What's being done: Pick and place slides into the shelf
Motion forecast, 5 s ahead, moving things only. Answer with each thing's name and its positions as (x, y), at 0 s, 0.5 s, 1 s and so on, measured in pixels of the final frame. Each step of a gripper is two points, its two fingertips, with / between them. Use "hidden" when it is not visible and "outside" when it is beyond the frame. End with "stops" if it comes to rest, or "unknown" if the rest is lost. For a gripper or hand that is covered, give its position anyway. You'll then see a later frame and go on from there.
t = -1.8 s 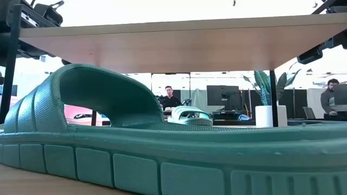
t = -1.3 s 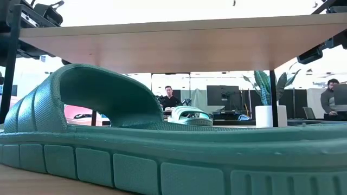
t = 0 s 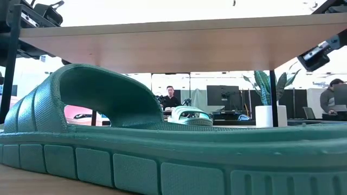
right gripper: (279, 46)/(285, 45) (285, 44)/(292, 41) (287, 40)/(296, 36) (277, 36)/(289, 32) (247, 40)/(258, 34) (210, 52)/(217, 45) (192, 76)/(193, 73) (190, 103)/(188, 103) (190, 112)/(188, 112) (189, 111)/(187, 111) (188, 110)/(186, 110)

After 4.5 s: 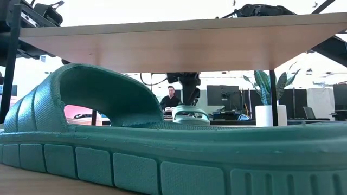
green slide sandal: (191, 117) (188, 117) (181, 106) hidden (212, 8) (210, 4) (202, 3) (169, 3) (149, 7) (145, 8) (145, 5)
wooden shelf with black frame: (182, 48) (182, 48) (182, 48) (182, 48) (182, 48) (182, 48) (182, 48) (182, 48) (182, 48) (180, 44) (176, 38)
right gripper: (189, 111)/(187, 112) (188, 110)/(186, 110) (179, 99)/(176, 100) (176, 57)/(174, 58) (201, 13)/(199, 12) outside outside outside (146, 3)/(150, 1) outside outside

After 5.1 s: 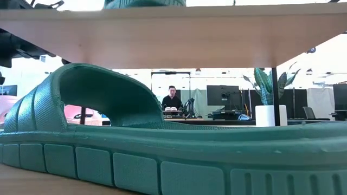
green slide sandal: (145, 4) hidden hidden hidden hidden hidden hidden hidden hidden hidden (156, 2)

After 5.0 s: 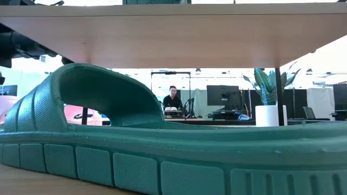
green slide sandal: (156, 2) (155, 2) (156, 3) (157, 2) (134, 2) (134, 2) (134, 2) (134, 3) (133, 5) stops
wooden shelf with black frame: (177, 36) (177, 36) (177, 37) (176, 37) (175, 36) (175, 36) (175, 36) (174, 37) (173, 40) (172, 43) (171, 43)
right gripper: outside outside (183, 10)/(189, 12) (184, 7)/(194, 10) (169, 2)/(191, 5) outside outside (188, 14)/(226, 34) outside outside outside
left gripper: (73, 49)/(79, 50) (73, 49)/(79, 50) (73, 49)/(79, 50) (73, 49)/(79, 50) (73, 49)/(79, 50) (73, 49)/(79, 50) (73, 49)/(79, 50) (74, 47)/(79, 49) (75, 44)/(82, 46) (76, 41)/(84, 44) (76, 28)/(87, 33)

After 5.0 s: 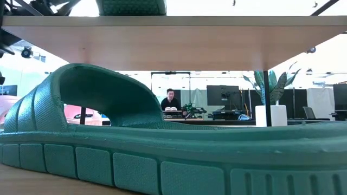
green slide sandal: (132, 8) (132, 8) (132, 8) (132, 8) (139, 7) (146, 7) (141, 7) (136, 7) stops
wooden shelf with black frame: (171, 43) (171, 43) (171, 43) (171, 43) (175, 43) (179, 43) stops
right gripper: outside outside (228, 0)/(245, 5) (223, 3)/(239, 10) (203, 12)/(219, 16) (183, 21)/(200, 23) (176, 19)/(190, 22) (170, 17)/(181, 22) outside outside outside
left gripper: (76, 28)/(87, 33) (73, 22)/(87, 21) (51, 26)/(65, 30) (51, 27)/(68, 30) (51, 27)/(64, 29) (51, 26)/(60, 28) stops

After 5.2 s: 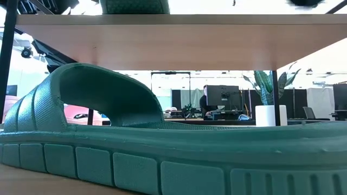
green slide sandal: (135, 7) (135, 7) (135, 7) (134, 7) (130, 8) stops
green slide sandal: (168, 142) (168, 142) (168, 142) (167, 141) (160, 116) hidden hidden hidden hidden (244, 10) (244, 11)
right gripper: outside (60, 43)/(105, 88) (65, 66)/(106, 103) (74, 80)/(89, 94) (68, 30)/(76, 35) outside outside outside outside (202, 13)/(209, 16) (202, 13)/(209, 16)

